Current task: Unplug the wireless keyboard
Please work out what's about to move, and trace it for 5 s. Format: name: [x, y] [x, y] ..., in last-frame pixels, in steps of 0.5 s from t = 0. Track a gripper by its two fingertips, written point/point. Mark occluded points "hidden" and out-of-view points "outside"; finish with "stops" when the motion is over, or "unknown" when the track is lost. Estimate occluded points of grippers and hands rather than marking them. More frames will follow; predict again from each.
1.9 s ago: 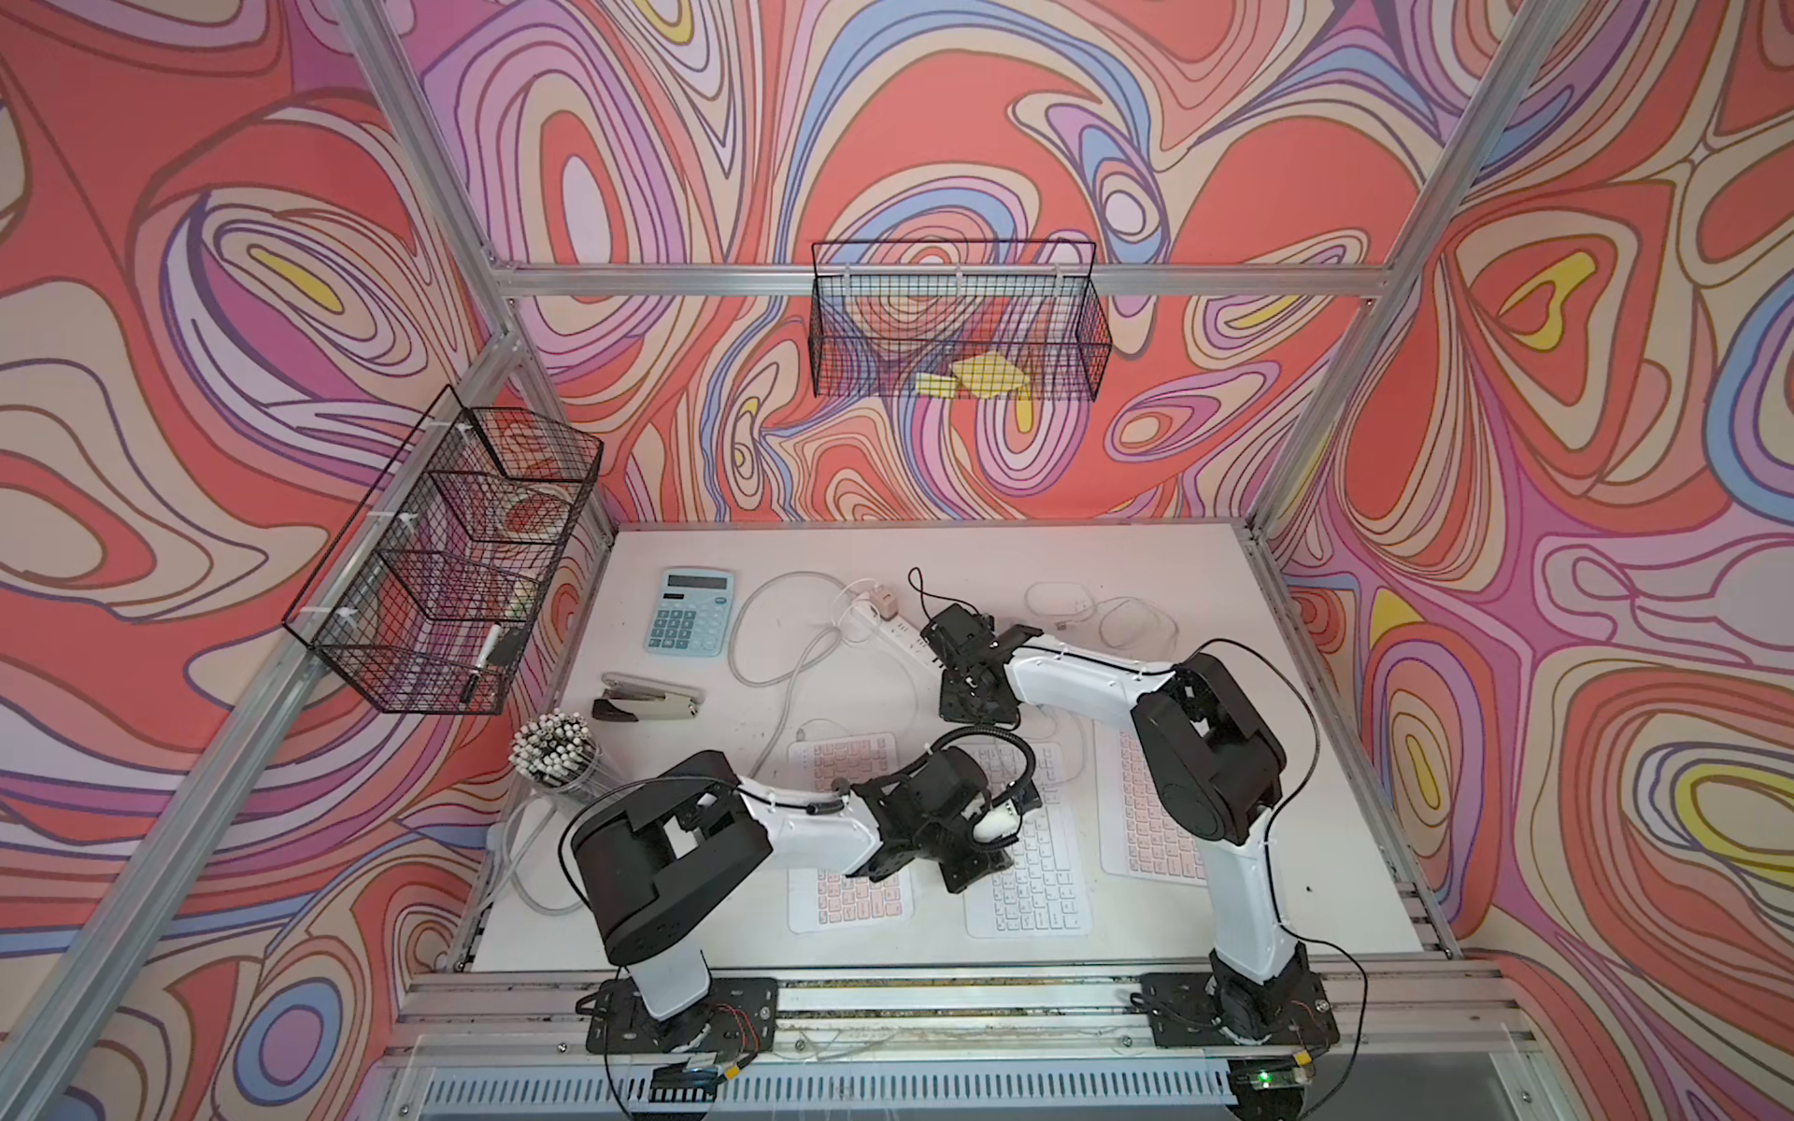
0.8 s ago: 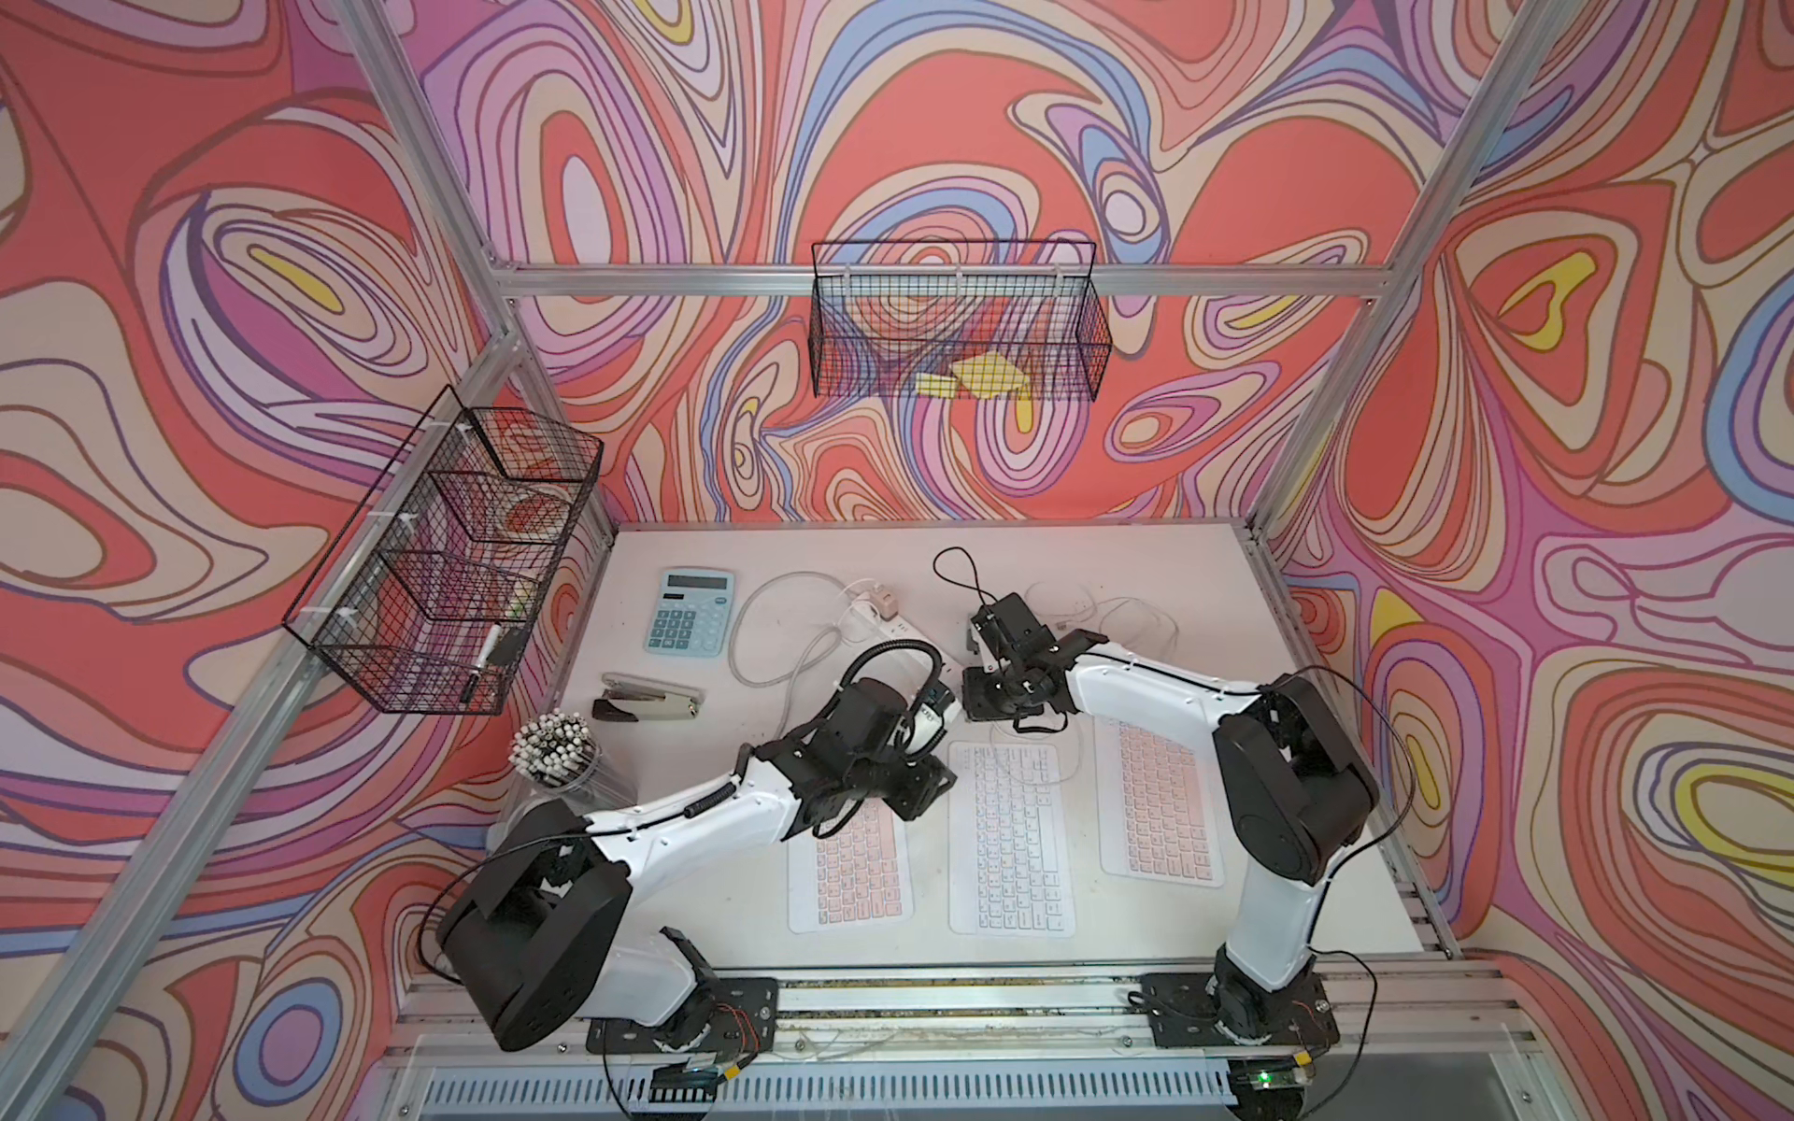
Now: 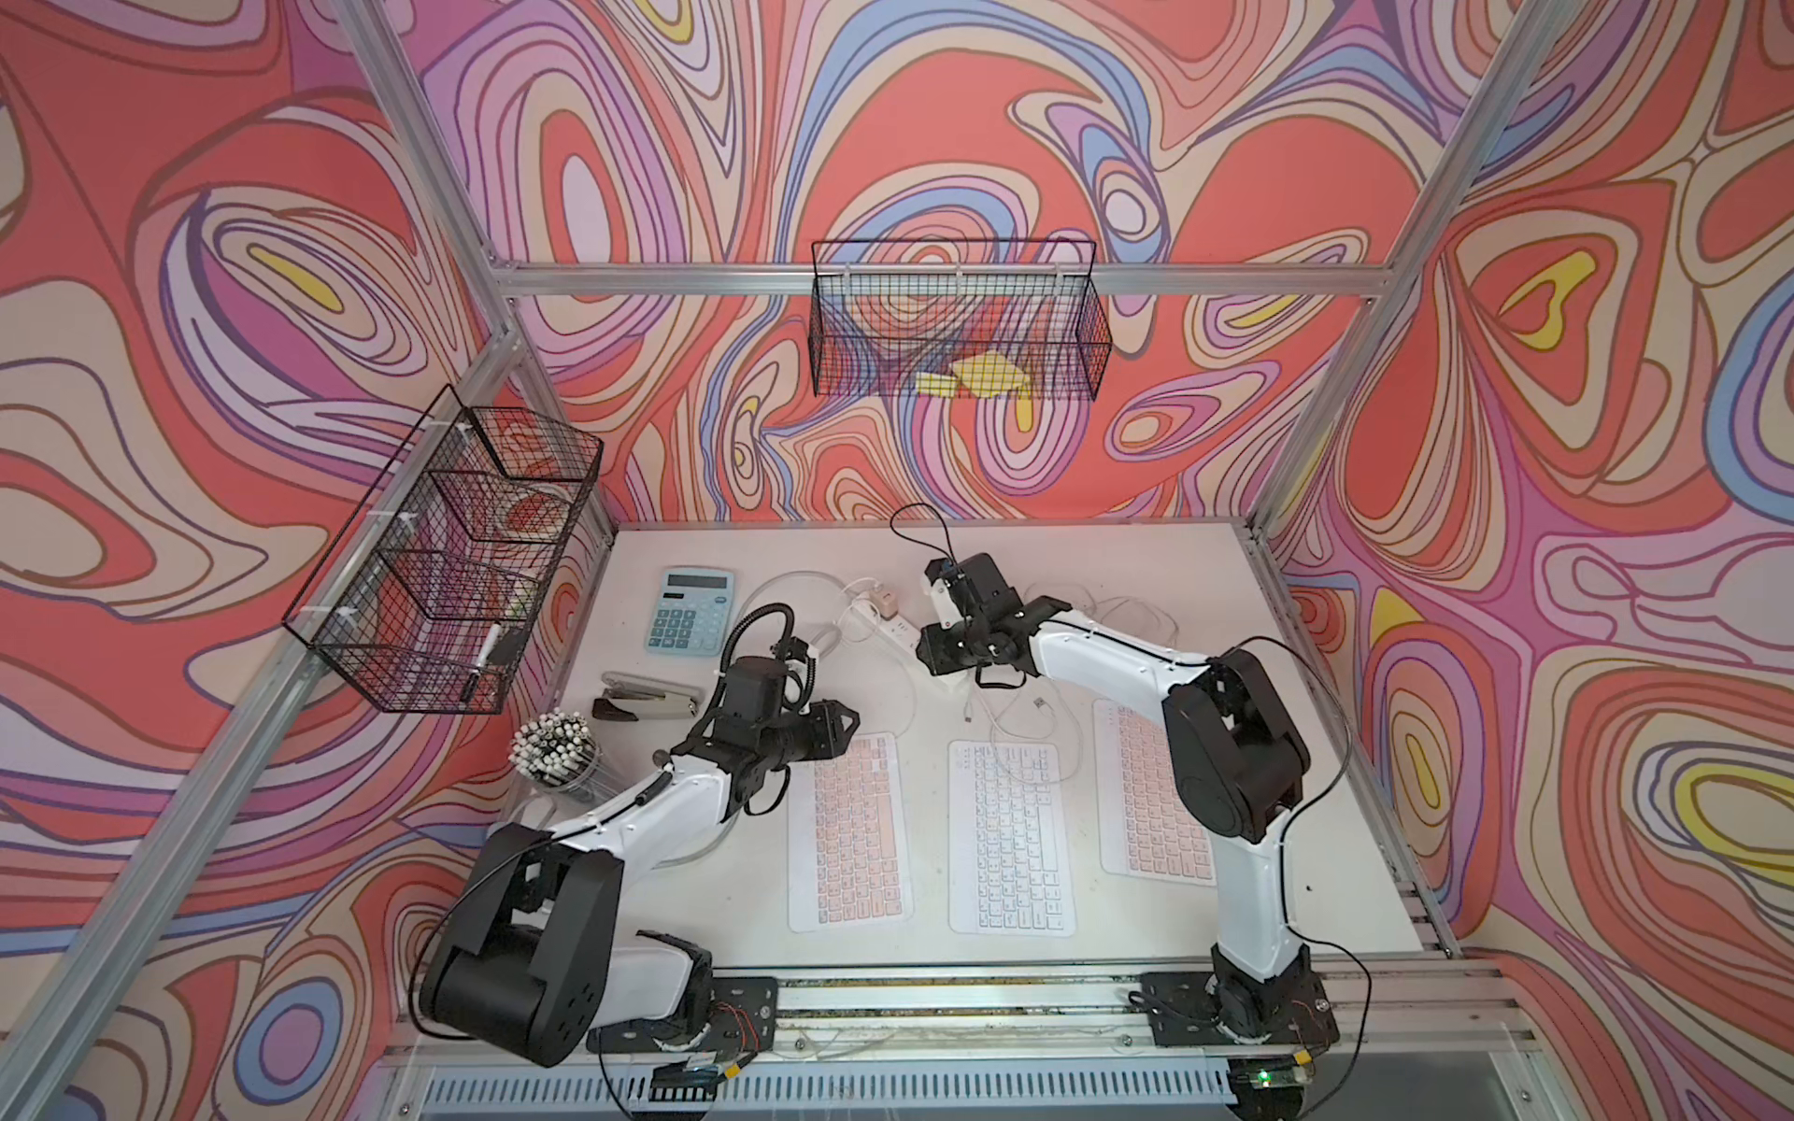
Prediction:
white power strip: [903, 636] [903, 636] [905, 639] [905, 640] [905, 645] [919, 656] [922, 671] stops
robot's left gripper: [836, 721]/[859, 719] [842, 709]/[864, 705] [843, 708]/[865, 703] [842, 711]/[864, 707] [842, 713]/[864, 708] [847, 700]/[866, 690] [836, 675]/[858, 659] [848, 666]/[868, 650] stops
robot's right gripper: [919, 653]/[935, 649] [895, 627]/[912, 620] [891, 619]/[909, 610] [877, 612]/[898, 603] [873, 606]/[887, 600] [884, 619]/[897, 612] [875, 635]/[892, 625] stops

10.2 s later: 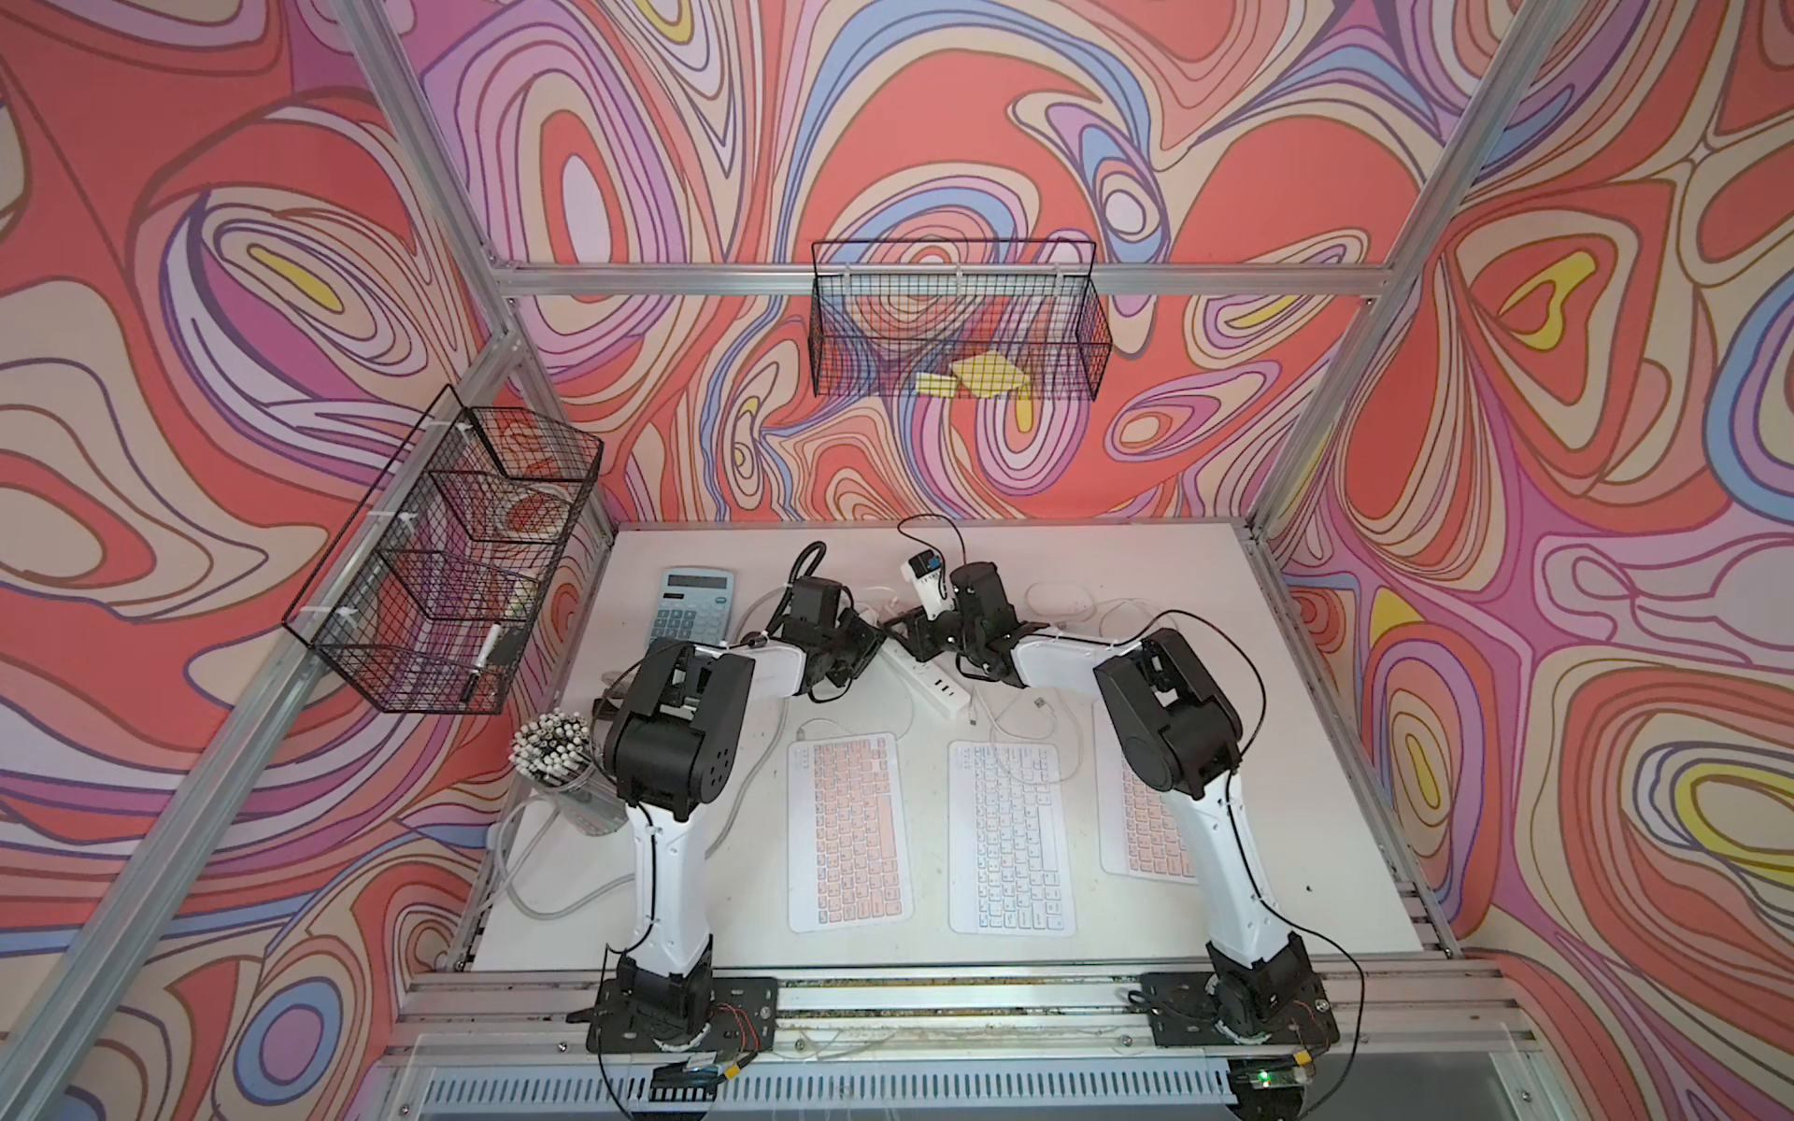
pink charger block: [897, 631] [897, 633] hidden hidden [902, 635] [901, 632] [913, 624] [932, 606] [923, 611] [913, 621] [908, 616]
robot's left gripper: [875, 653]/[886, 639] [875, 654]/[885, 640] [875, 654]/[885, 639] [876, 652]/[886, 637] [877, 651]/[887, 636] [880, 648]/[889, 634] [875, 653]/[886, 637] [889, 634]/[904, 615] [898, 607]/[907, 591] stops
robot's right gripper: [882, 631]/[894, 625] [884, 638]/[898, 630] [882, 638]/[895, 627] [892, 637]/[905, 630] [900, 639]/[913, 634] [887, 632]/[900, 624] [920, 632]/[933, 625] [931, 606]/[944, 601] [925, 612]/[935, 610] [913, 621]/[920, 621] [905, 617]/[911, 618]

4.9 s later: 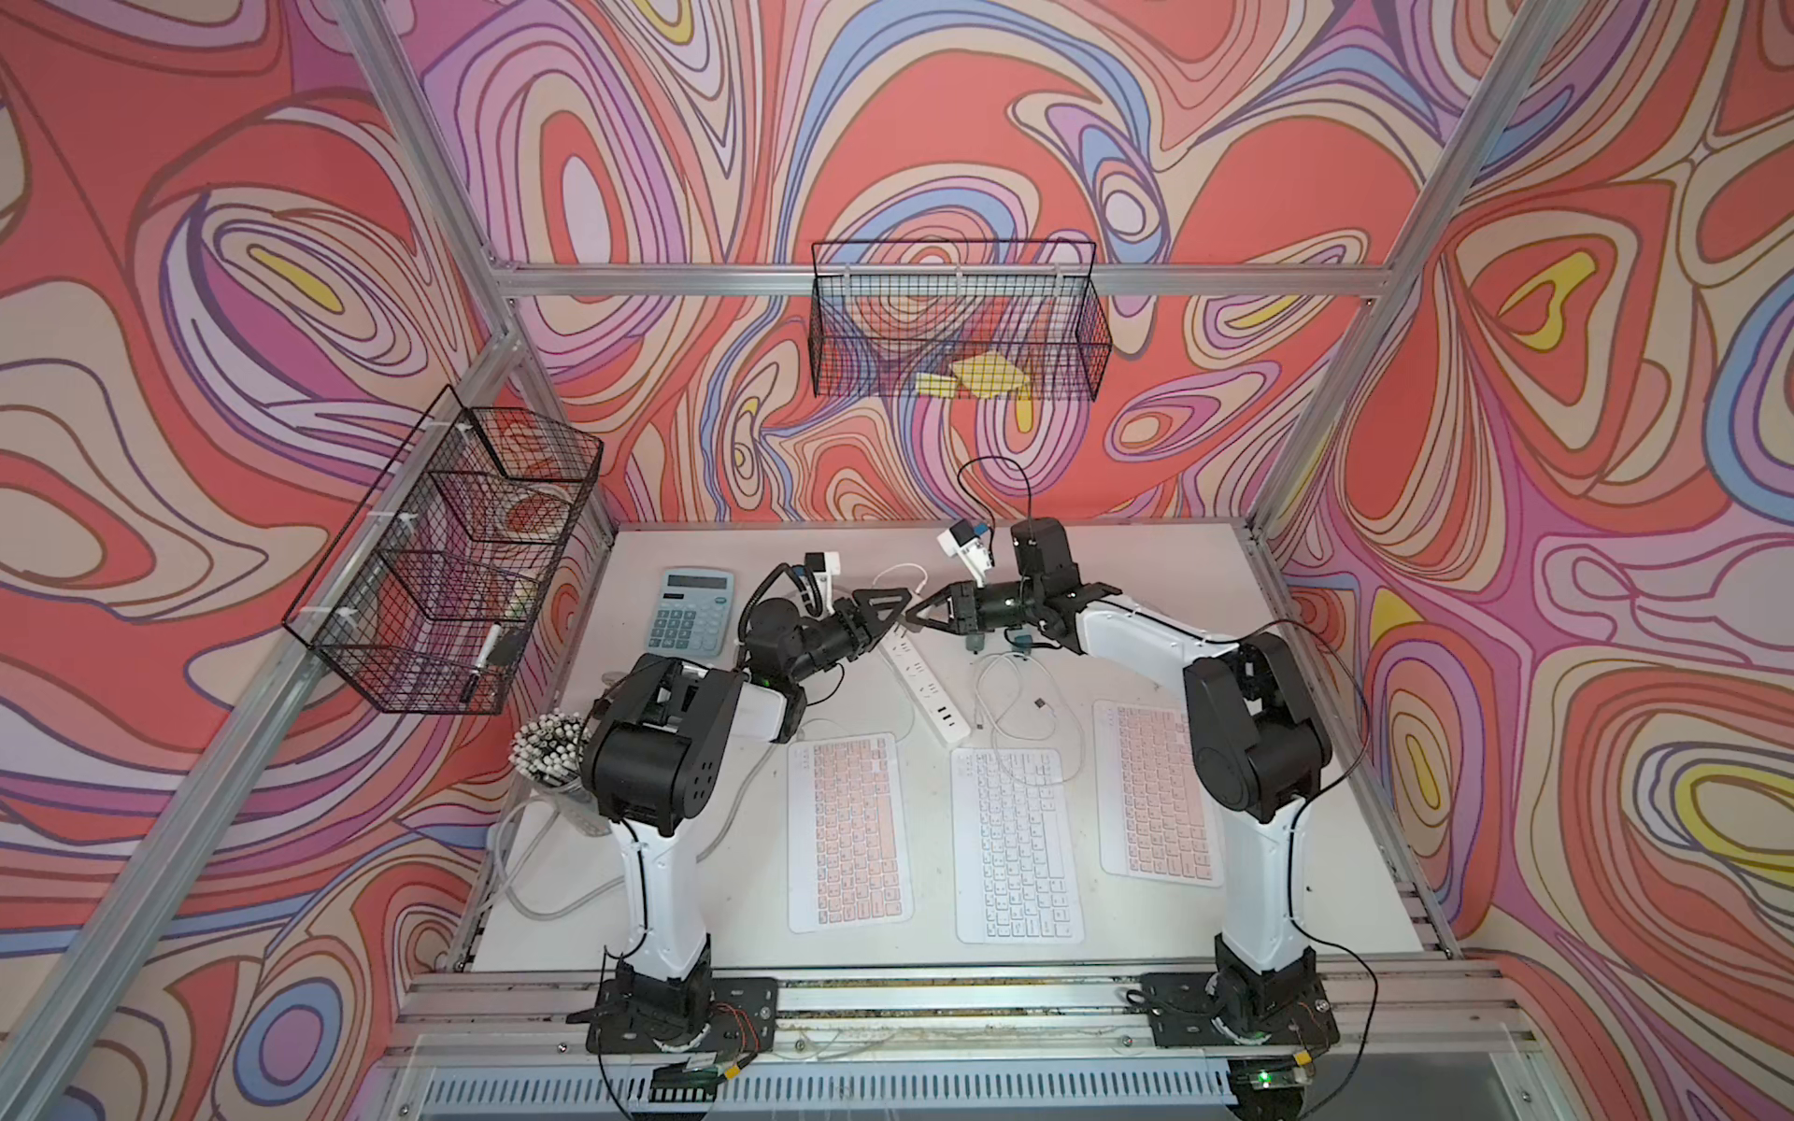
pink charger block: [908, 617] [905, 614] [905, 616] [905, 619] [905, 619] [903, 617] [901, 618] [896, 626] [894, 642] stops
robot's left gripper: [904, 606]/[912, 594] [908, 604]/[912, 598] [907, 602]/[910, 598] [901, 604]/[905, 600] [902, 605]/[906, 601] [910, 609]/[916, 602] [912, 608]/[915, 603] [894, 616]/[903, 613] [900, 633]/[912, 634] [894, 644]/[908, 646] [886, 640]/[901, 641]

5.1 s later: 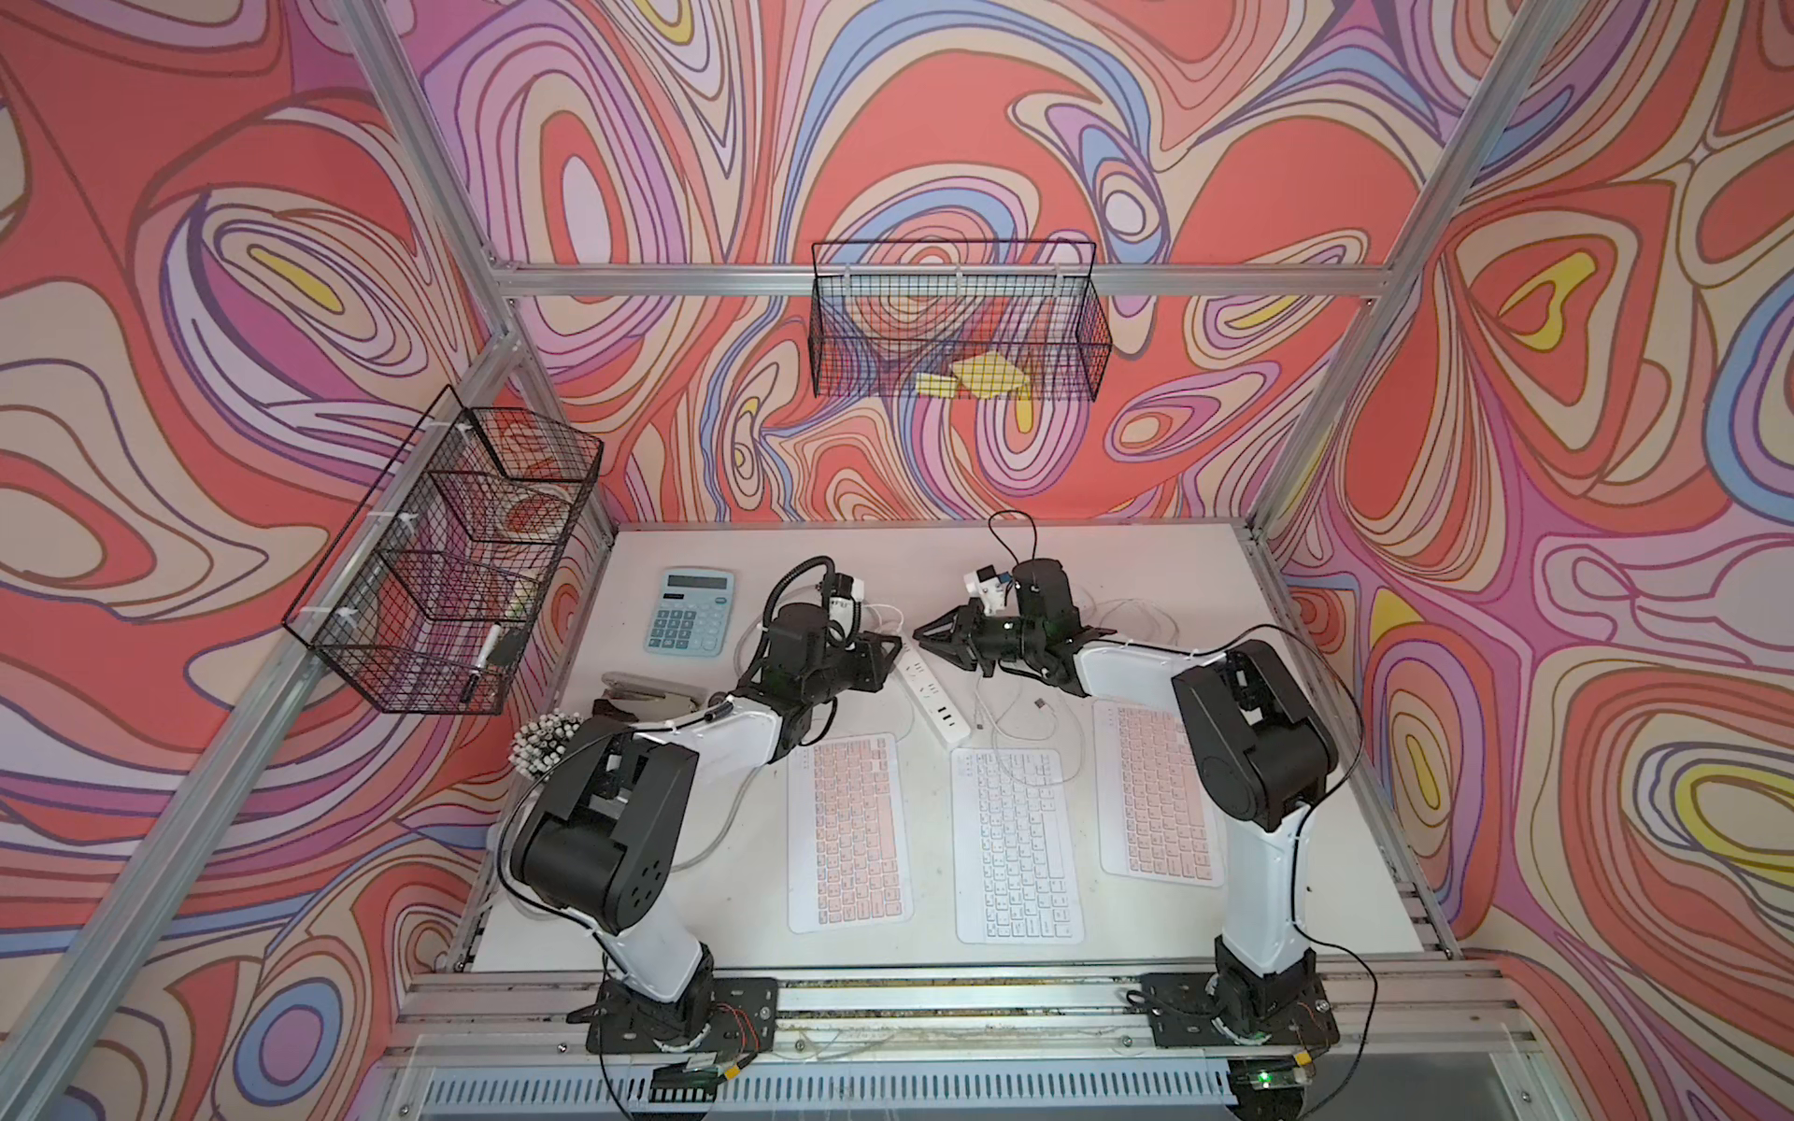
pink charger block: [889, 650] [891, 655] [889, 658] [889, 659] [889, 659] [889, 661] [882, 667] [866, 675] [850, 682] stops
robot's left gripper: [887, 640]/[901, 641] [889, 644]/[903, 645] [887, 650]/[901, 652] [886, 649]/[900, 651] [886, 645]/[900, 647] [885, 650]/[899, 652] [887, 650]/[901, 653] [868, 659]/[882, 660] [843, 678]/[858, 676] [837, 673]/[852, 670] [852, 676]/[868, 670]
robot's right gripper: [913, 634]/[918, 642] [895, 617]/[902, 629] [892, 626]/[899, 636] [894, 632]/[902, 643] [890, 632]/[895, 639] [890, 635]/[891, 639] [931, 601]/[932, 604] [913, 579]/[915, 582] [903, 618]/[906, 619] stops

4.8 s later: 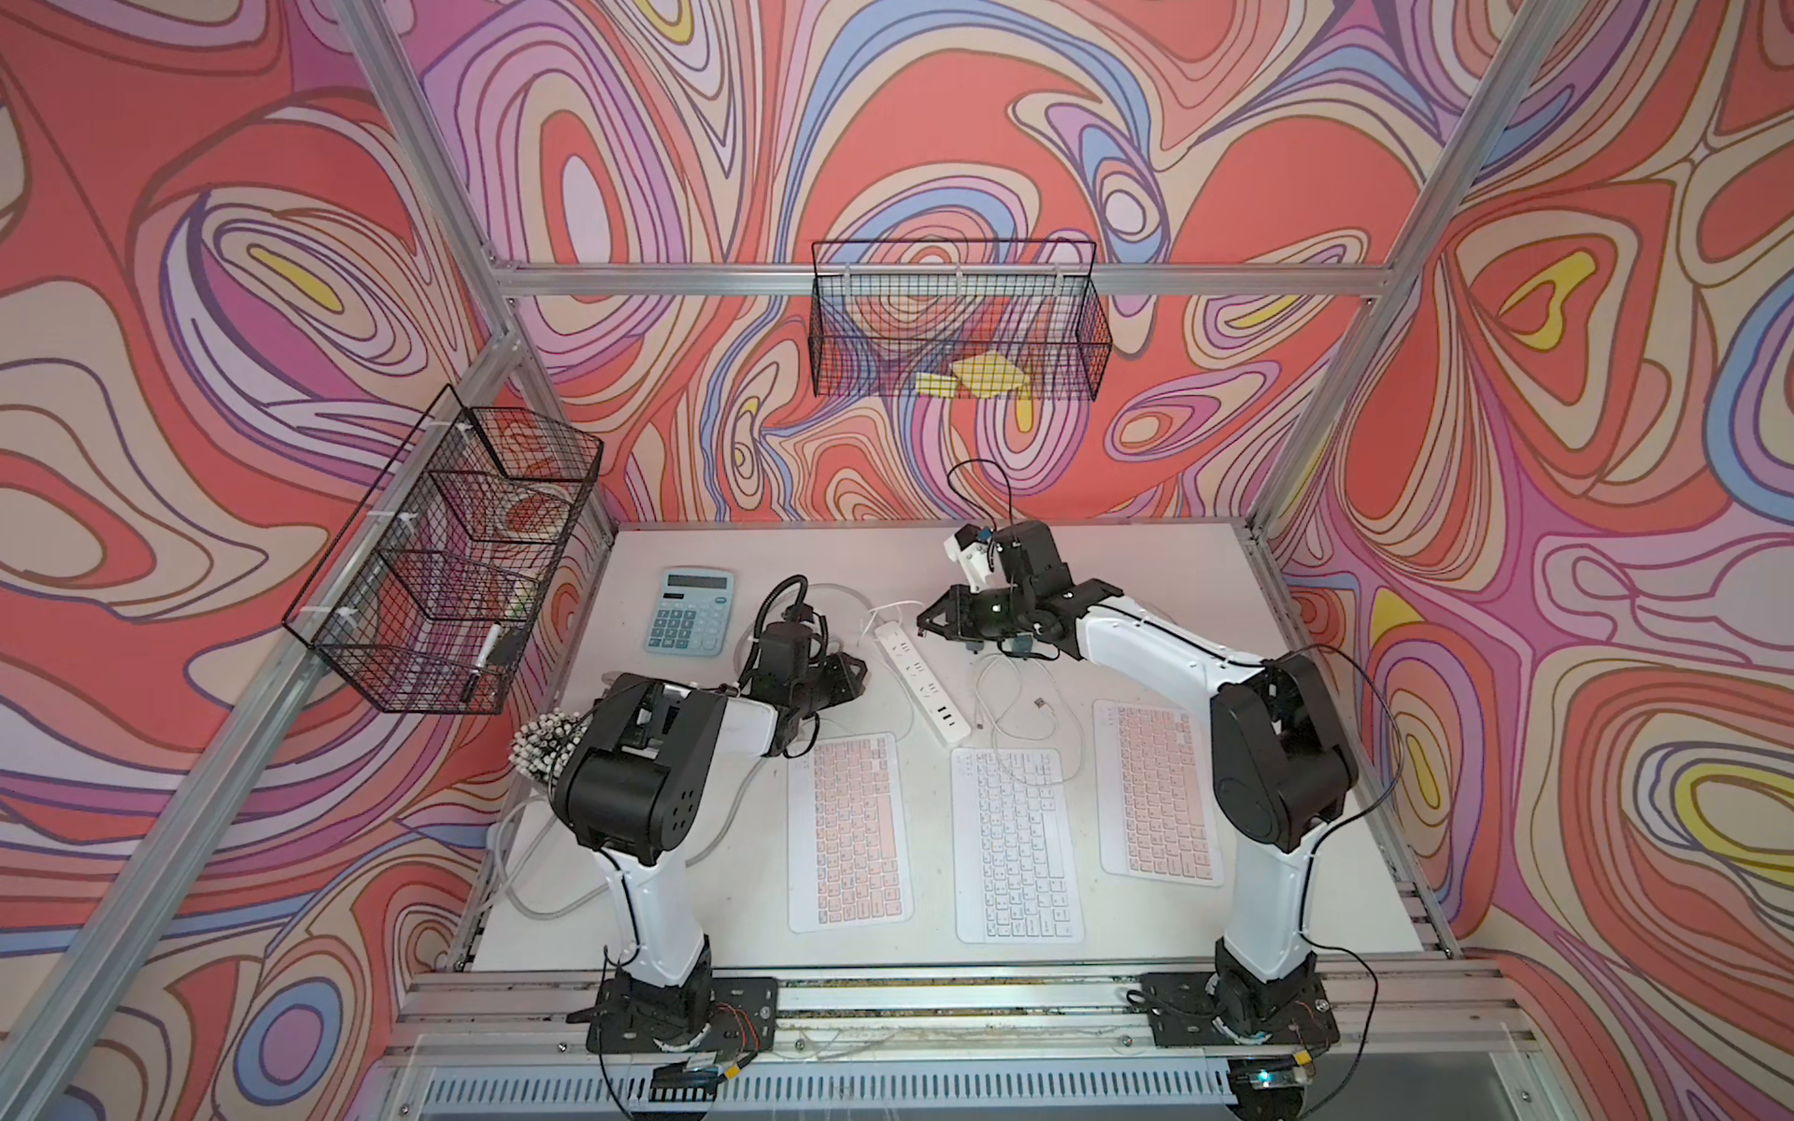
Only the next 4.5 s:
robot's left gripper: [852, 671]/[865, 666] [834, 681]/[861, 671] [812, 658]/[842, 649] [783, 742]/[813, 731] [770, 783]/[799, 771] [767, 802]/[792, 786] [766, 795]/[787, 777] [763, 806]/[783, 788] [766, 810]/[785, 792] [787, 814]/[806, 801]
robot's right gripper: [919, 621]/[922, 621] [914, 620]/[917, 620] [916, 619]/[921, 619] [919, 622]/[928, 622] [916, 642]/[931, 639] [846, 695]/[860, 690] [799, 737]/[814, 734] [788, 731]/[802, 729] [806, 729]/[816, 727] [835, 729]/[850, 727]

